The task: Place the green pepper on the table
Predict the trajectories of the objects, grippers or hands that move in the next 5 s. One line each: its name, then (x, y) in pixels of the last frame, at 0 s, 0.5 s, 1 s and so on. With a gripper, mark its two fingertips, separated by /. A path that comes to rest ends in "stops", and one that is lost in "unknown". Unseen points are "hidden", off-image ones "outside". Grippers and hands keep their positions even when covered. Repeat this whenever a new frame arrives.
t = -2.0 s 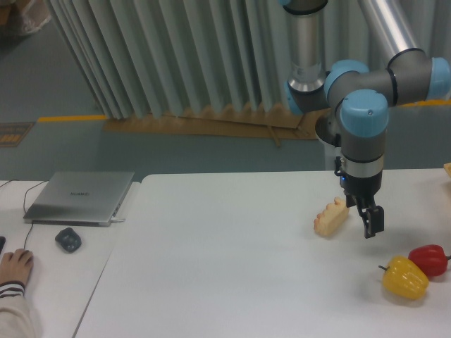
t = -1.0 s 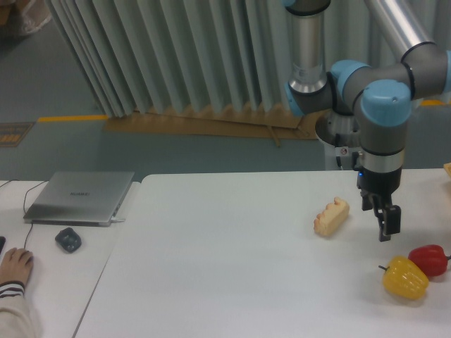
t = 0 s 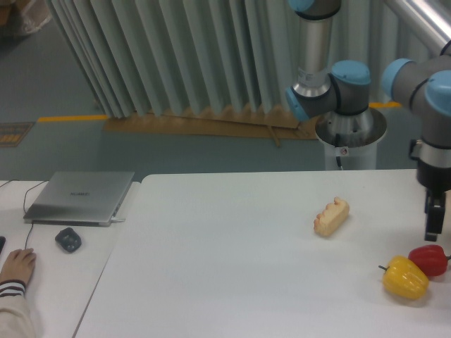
gripper: (430, 241)/(427, 211) (448, 237)/outside outside outside outside outside outside outside outside outside outside

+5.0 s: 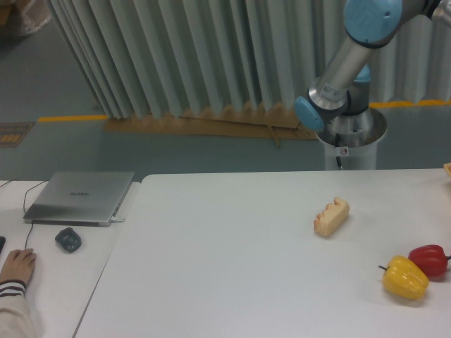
green pepper: hidden hidden hidden hidden hidden hidden hidden hidden (440, 196) (411, 203) (388, 210)
gripper: outside outside outside outside outside outside outside outside (443, 209)/outside (406, 213)/(420, 198) (389, 224)/(398, 206)

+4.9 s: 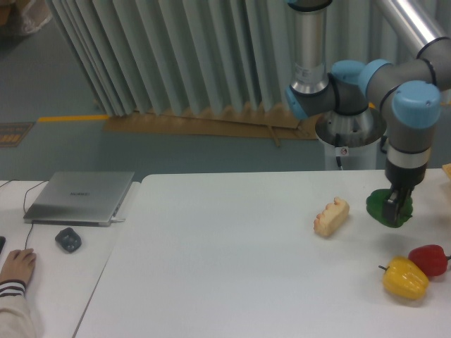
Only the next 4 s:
green pepper: (389, 208) (383, 220) (376, 232) (377, 240) (379, 245) stops
gripper: (394, 222)/(404, 205) (384, 231)/(391, 212) (382, 249)/(389, 230) (377, 252)/(389, 224) (374, 253)/(389, 225) (368, 250)/(381, 223) (369, 217)/(372, 189) (381, 205)/(371, 178) (373, 199)/(366, 171)

